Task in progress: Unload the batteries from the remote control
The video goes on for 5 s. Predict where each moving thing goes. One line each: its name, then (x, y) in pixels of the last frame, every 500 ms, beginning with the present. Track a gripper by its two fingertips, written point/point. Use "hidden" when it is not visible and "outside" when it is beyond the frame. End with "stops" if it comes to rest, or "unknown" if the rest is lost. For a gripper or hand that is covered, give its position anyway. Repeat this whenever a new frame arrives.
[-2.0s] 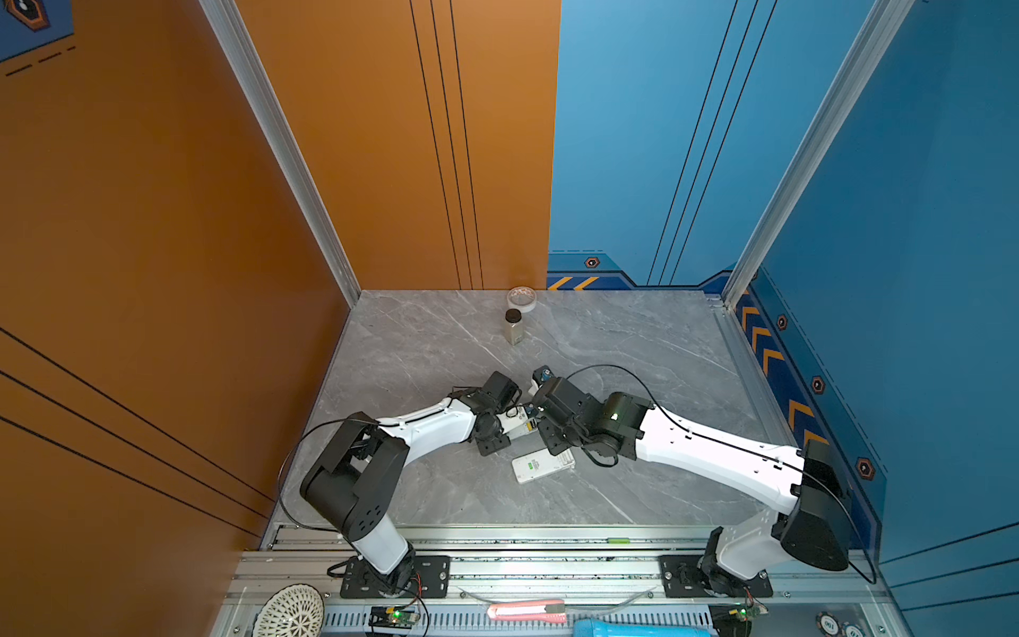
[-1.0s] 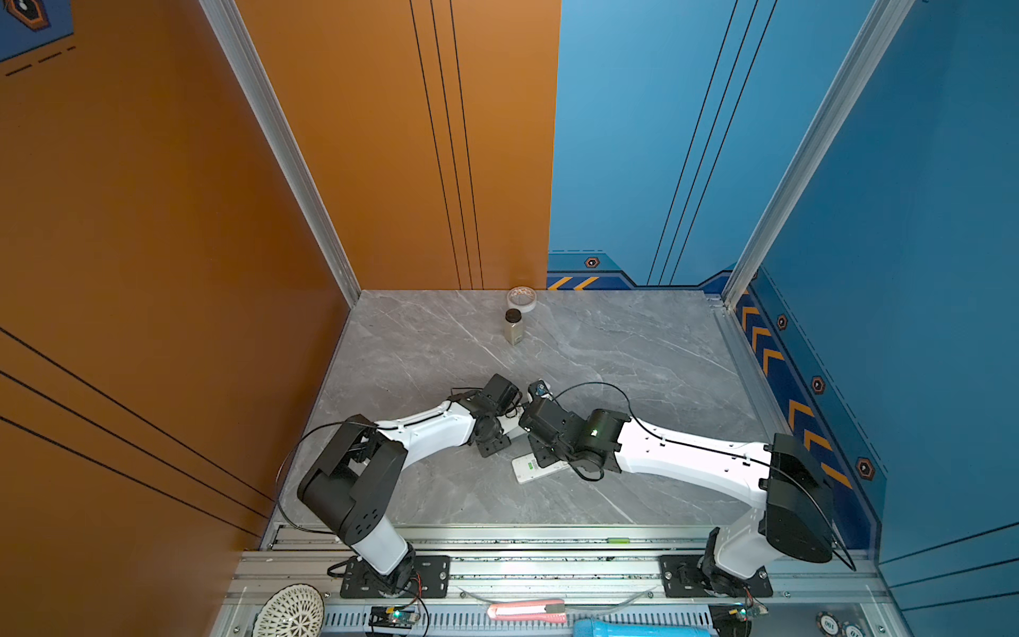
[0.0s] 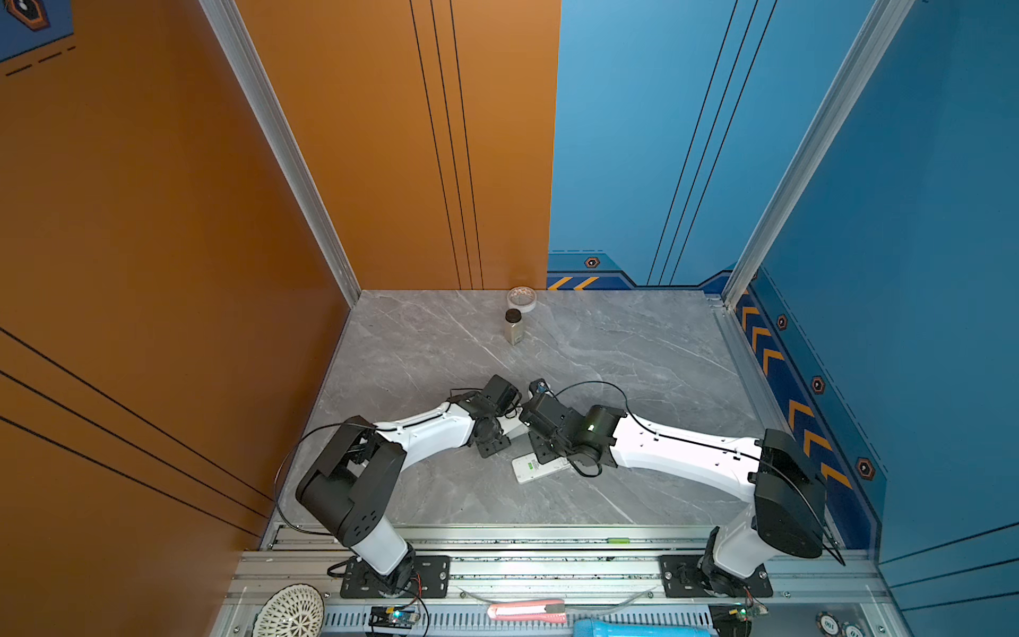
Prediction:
robot's left gripper: (491, 426)/(499, 445) (491, 426)/(500, 445) (491, 427)/(501, 446) (491, 424)/(501, 442) (491, 425)/(501, 443) (491, 426)/(502, 443) (491, 427)/(502, 444) (493, 429)/(503, 446) (493, 429)/(503, 446) (507, 438)/(517, 455) (506, 433)/(515, 451)

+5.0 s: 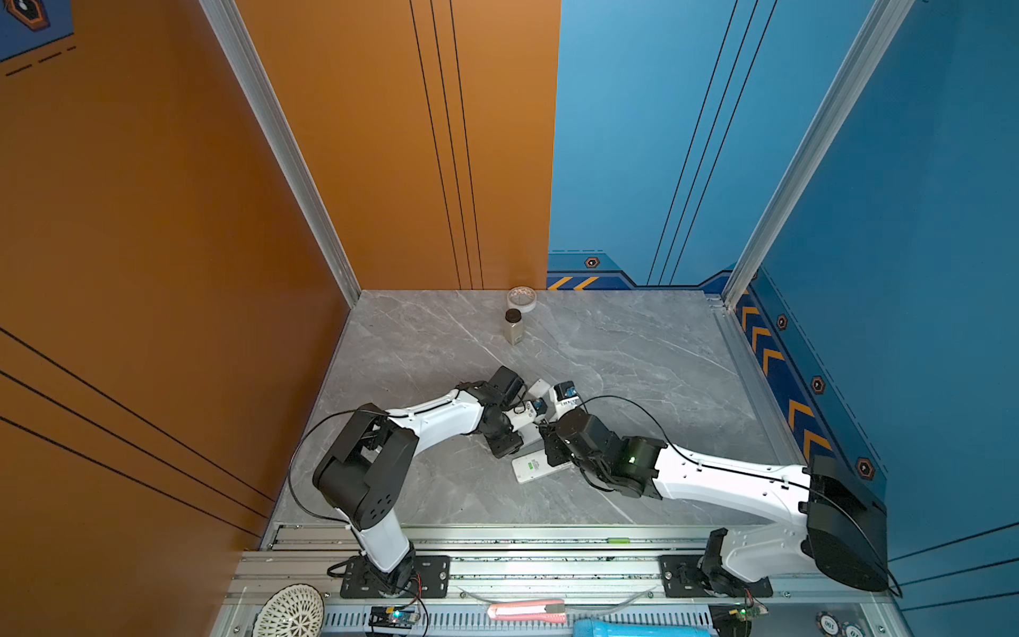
robot's right gripper: (542, 428)/(551, 425) (563, 419)/(572, 418) (550, 421)/(559, 420) (543, 421)/(552, 420) (547, 421)/(556, 421) (547, 424)/(556, 424) (540, 420)/(549, 418) (540, 421)/(549, 419) (544, 426)/(553, 424) stops

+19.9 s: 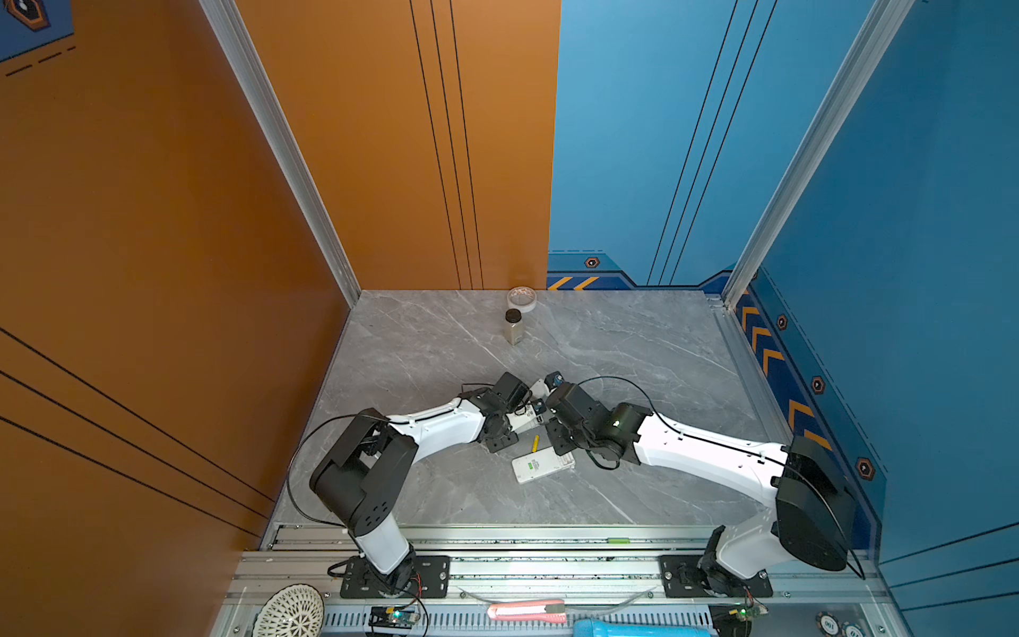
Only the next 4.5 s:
thin dark screwdriver: (548, 422) (548, 420) (548, 420) (543, 417) (551, 406) (577, 384) (562, 397) (537, 419) hidden hidden
robot's left gripper: (498, 420)/(506, 440) (498, 420)/(506, 440) (498, 420)/(505, 439) (497, 419)/(505, 439) (498, 419)/(507, 438) (496, 437)/(514, 451) (508, 446)/(538, 447) (469, 377)/(504, 368) (462, 367)/(495, 359) (469, 354)/(501, 348)
robot's right gripper: (551, 427)/(560, 423) (550, 423)/(558, 419) (552, 423)/(561, 420) (548, 425)/(556, 421) (545, 422)/(554, 418) (571, 391)/(581, 388) (589, 389)/(599, 388) (556, 413)/(565, 411) (497, 455)/(507, 452) (528, 441)/(539, 439)

